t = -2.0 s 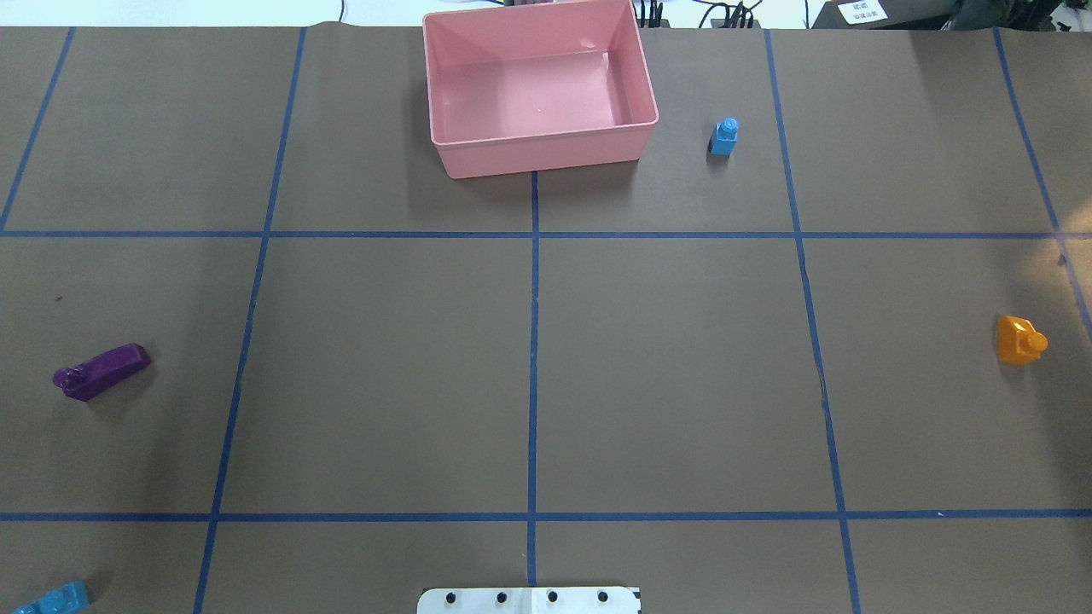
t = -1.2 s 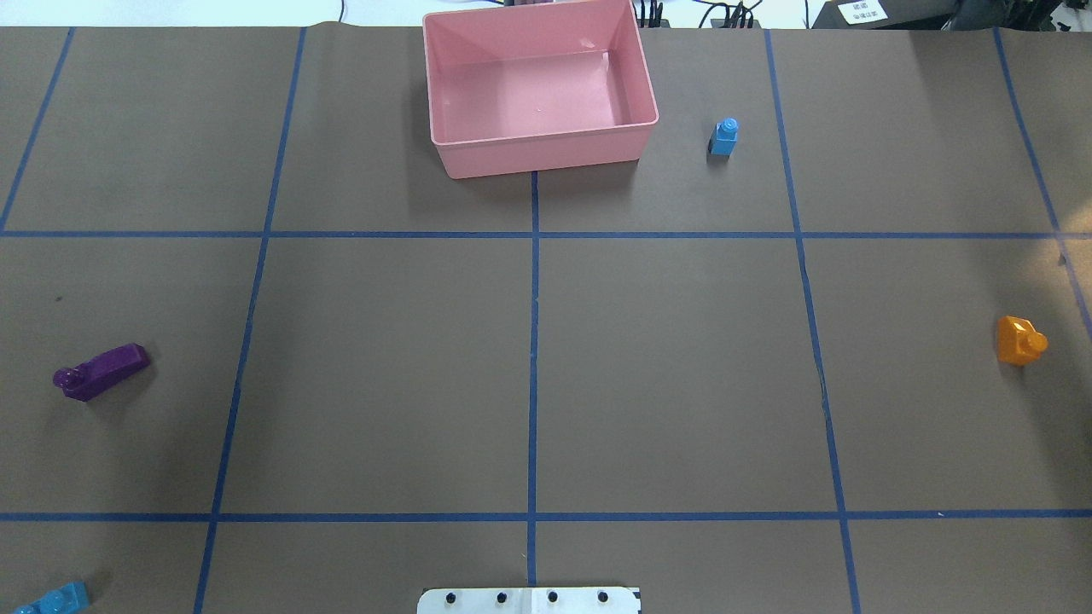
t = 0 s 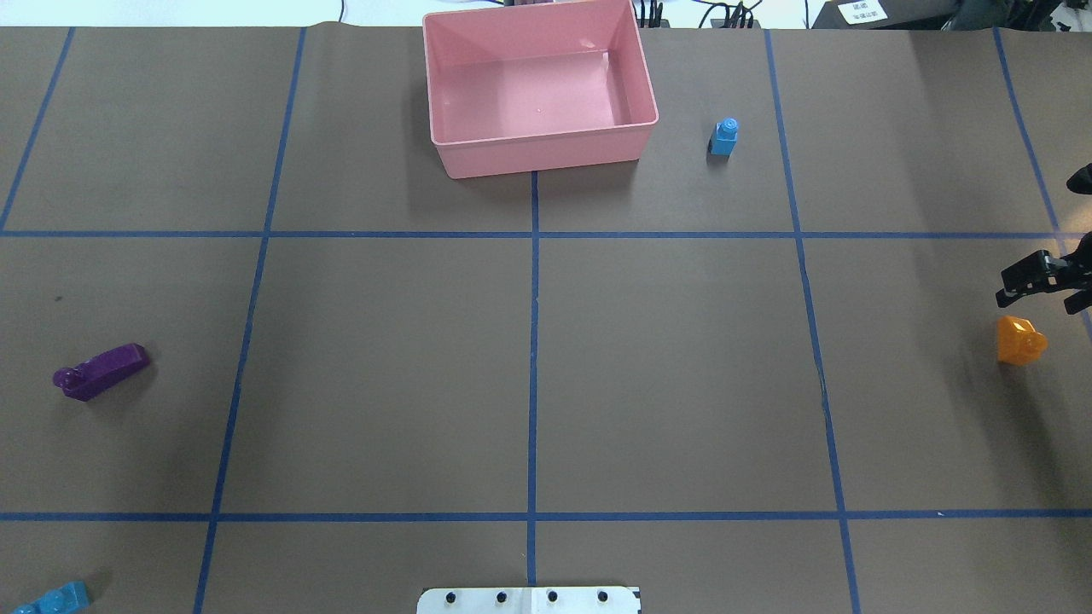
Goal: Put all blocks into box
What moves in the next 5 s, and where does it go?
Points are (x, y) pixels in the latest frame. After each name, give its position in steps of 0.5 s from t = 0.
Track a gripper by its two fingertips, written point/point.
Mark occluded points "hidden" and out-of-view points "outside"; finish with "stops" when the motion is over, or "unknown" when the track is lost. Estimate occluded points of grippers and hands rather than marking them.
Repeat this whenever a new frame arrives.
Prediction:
orange block: (1020, 339) (1020, 339) (1019, 339) (1016, 337) (1039, 275) (1033, 197) (977, 117) (895, 58) (803, 19) (756, 10) (724, 5)
robot's left gripper: outside outside outside outside outside outside (12, 303)/(54, 339) (51, 333)/(88, 372) (73, 353)/(108, 393) (84, 363)/(113, 396) (96, 373)/(110, 387)
robot's right gripper: (994, 303)/(1056, 309) (990, 329)/(1052, 335) (983, 340)/(1042, 346) (991, 350)/(1016, 351) (1021, 294)/(1044, 297) (1004, 212)/(1027, 213) (952, 137)/(975, 137) (865, 81)/(888, 80) (772, 35)/(797, 35) (731, 20)/(756, 19) (706, 13)/(731, 12)

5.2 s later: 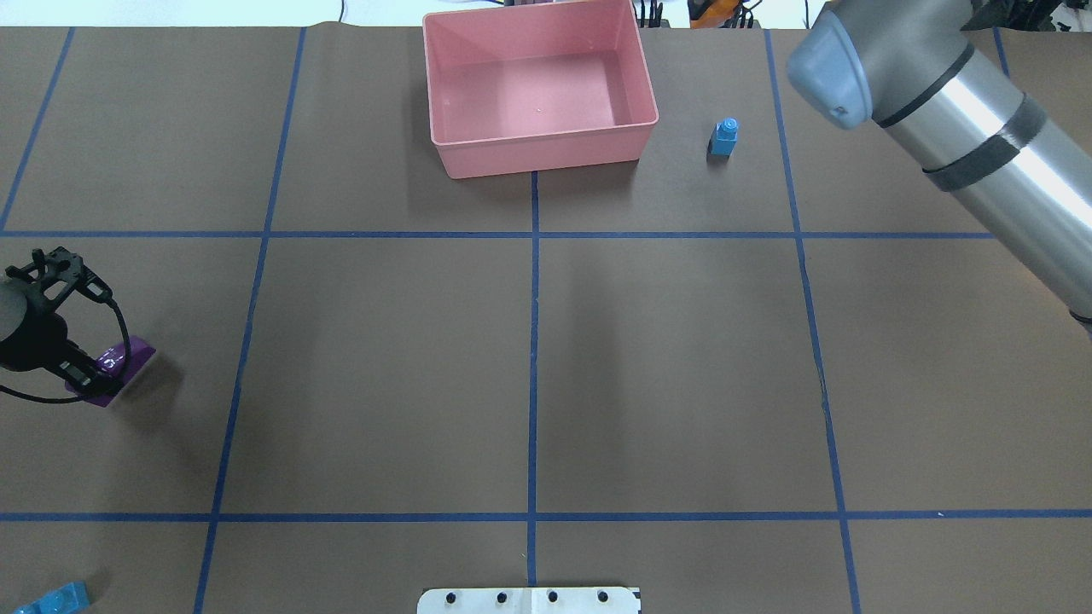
orange block: (715, 3) (665, 9) (618, 23) (602, 54) (586, 84) (577, 102) stops
purple block: (113, 370) (147, 322) (189, 216) (286, 136) (383, 57) (451, 17) (476, 37) (490, 52) (500, 84) (508, 109) (508, 109)
small blue block: (723, 138) (723, 138) hidden hidden hidden (723, 138) (723, 138) (723, 138) (725, 137) (725, 106) (699, 67)
robot's left gripper: (103, 375)/(117, 389) (135, 332)/(152, 343) (188, 225)/(208, 231) (293, 128)/(316, 127) (393, 25)/(417, 18) (457, 21)/(480, 14) (478, 45)/(500, 40) (484, 58)/(506, 53) (488, 63)/(511, 57) (482, 58)/(543, 41) (441, 86)/(509, 77)
robot's right gripper: (691, 15)/(716, 14) (643, 23)/(667, 20) (596, 41)/(618, 37) (576, 46)/(621, 41) (647, 45)/(707, 41) (686, 85)/(743, 76) (698, 108)/(753, 97) (700, 130)/(752, 119) (704, 146)/(739, 138) (704, 124)/(724, 119) (695, 66)/(717, 63)

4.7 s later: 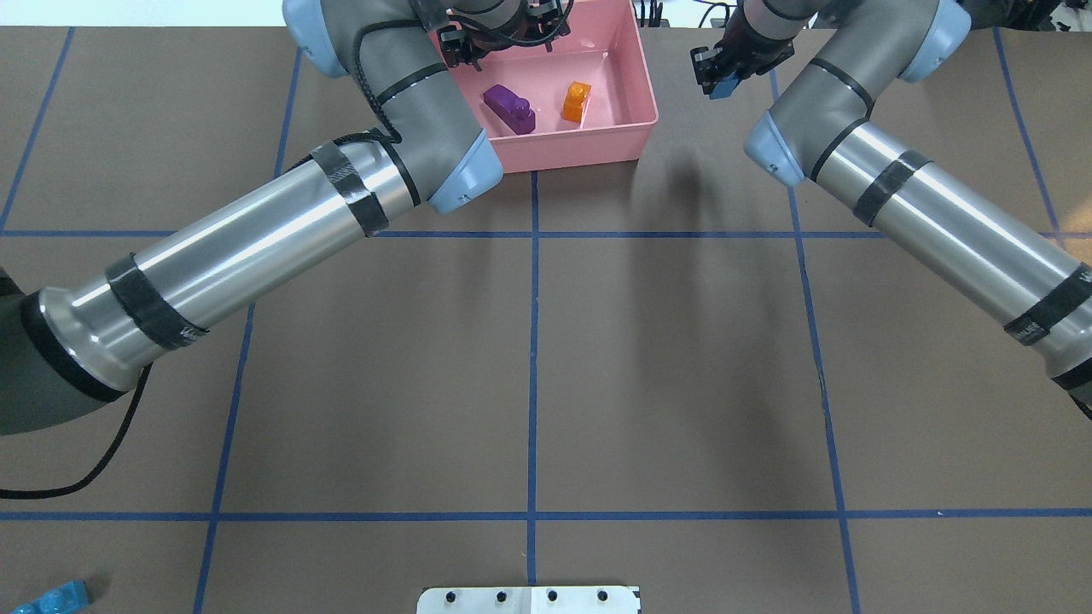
small blue block: (723, 80) (676, 54) (636, 45) (606, 66) (605, 87) (614, 109) (618, 118) stops
robot's left gripper: (480, 66)/(544, 49) (374, 111)/(446, 116) (238, 202)/(308, 225) (116, 297)/(180, 333) (27, 392)/(77, 442) (3, 469)/(45, 525) outside/(13, 600) outside outside (4, 604)/outside (7, 600)/outside
robot's right gripper: (702, 92)/(723, 89) (676, 51)/(698, 48) (608, 56)/(630, 51) (585, 64)/(607, 59) (565, 47)/(625, 42) (627, 55)/(697, 55) (726, 119)/(806, 113) (842, 192)/(924, 180) (951, 244)/(1033, 226) (1034, 288)/outside (1080, 311)/outside

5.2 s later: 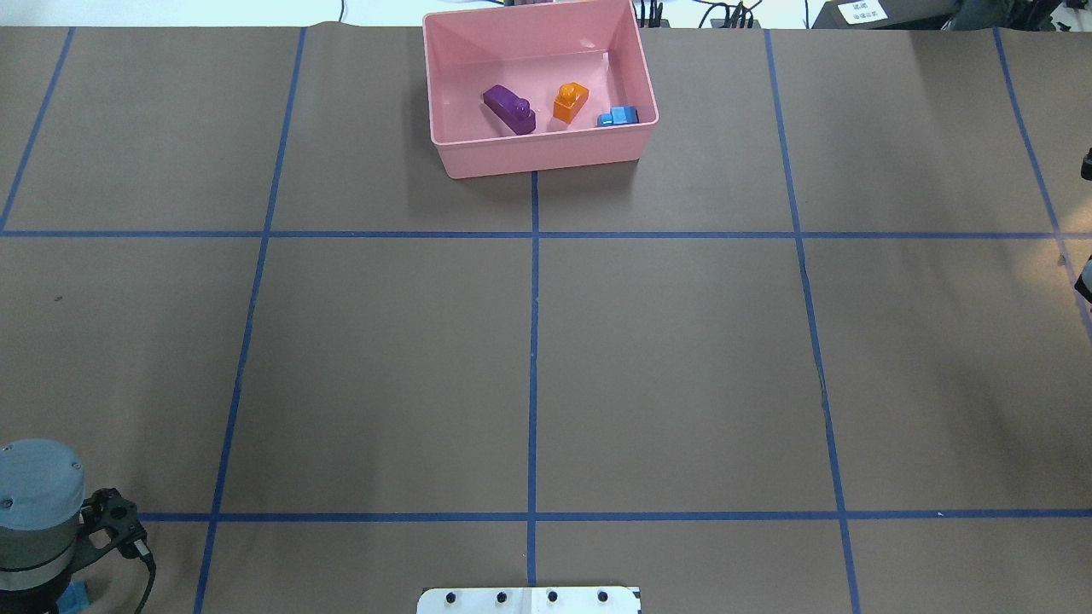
long blue block: (48, 609) (50, 610) (50, 611) (46, 594) (70, 549) (118, 482) (173, 425) (227, 385) (283, 318) (313, 252) (355, 197)
robot's left gripper: (8, 601)/outside outside outside (22, 601)/outside (52, 547)/(72, 565) (109, 473)/(131, 488) (147, 425)/(169, 437) (203, 386)/(226, 396) (275, 314)/(300, 320) (298, 251)/(323, 256) (338, 170)/(363, 172)

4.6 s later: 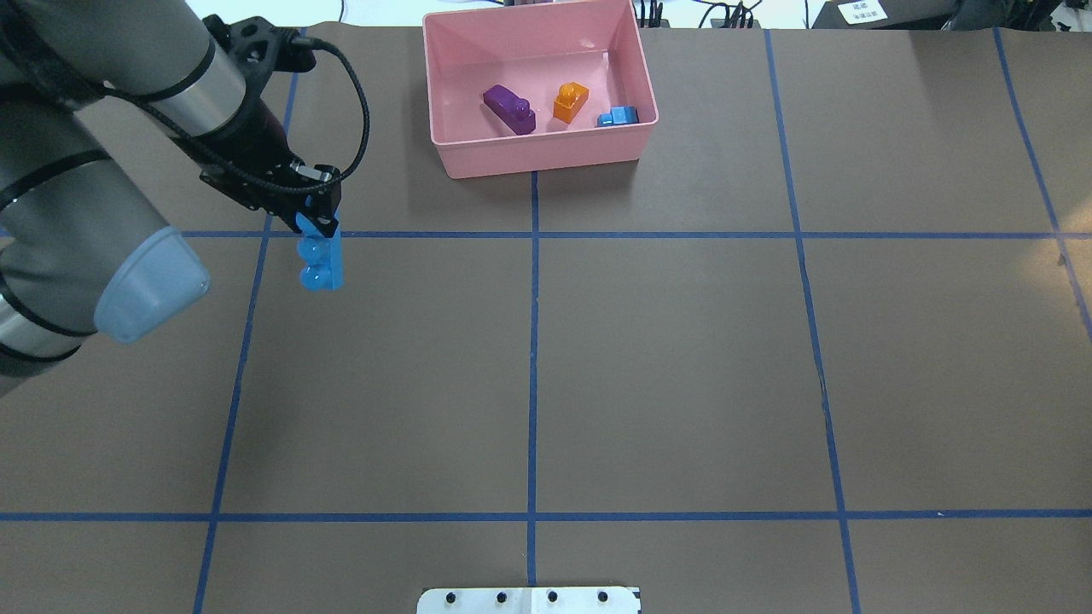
long blue block: (319, 237) (365, 186) (411, 135) (453, 90) (487, 60) (518, 40) (523, 74) stops
green block: hidden hidden hidden hidden hidden hidden hidden (923, 33) (717, 19) (609, 49) (549, 103)
robot's left gripper: (305, 232)/(331, 236) (348, 156)/(373, 157) (402, 112)/(428, 107) (437, 78)/(461, 68) (482, 15)/outside (501, 37)/(518, 16) (456, 67)/(498, 15) (327, 57)/(378, 15) (187, 95)/(248, 66) (115, 139)/(181, 115) (46, 169)/(119, 159)
robot's right gripper: outside outside outside outside outside outside outside (906, 40)/(933, 33) (694, 18)/(719, 13) (593, 35)/(616, 31) (558, 35)/(610, 32)

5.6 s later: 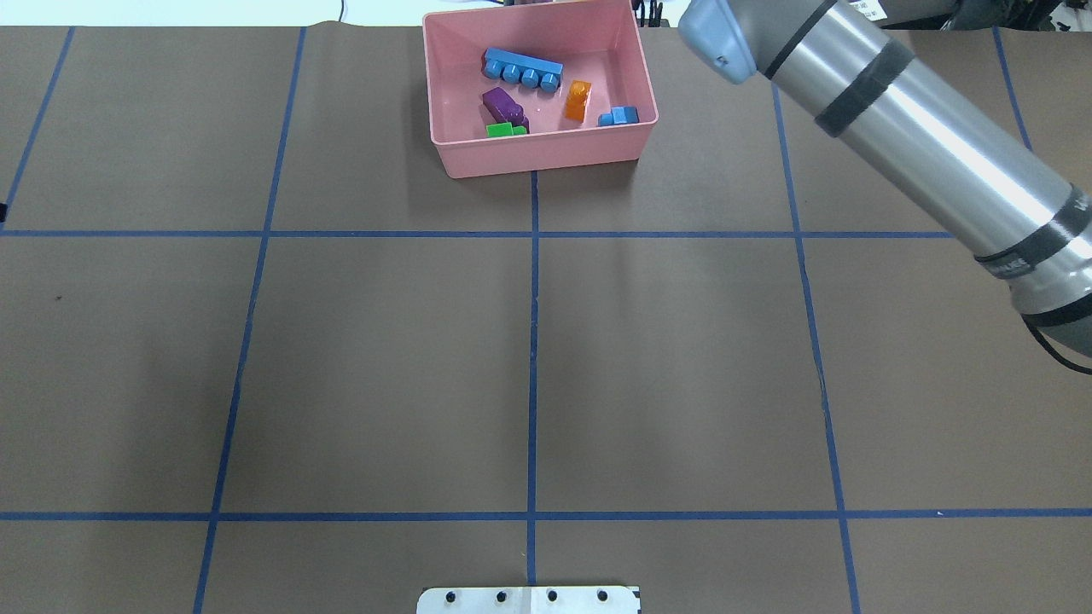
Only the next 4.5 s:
robot's left gripper: outside/(4, 215) outside outside outside outside outside outside outside stops
robot's right gripper: (636, 9)/(705, 6) (799, 56)/(869, 39) (998, 135)/(1060, 117) outside outside outside outside outside outside outside

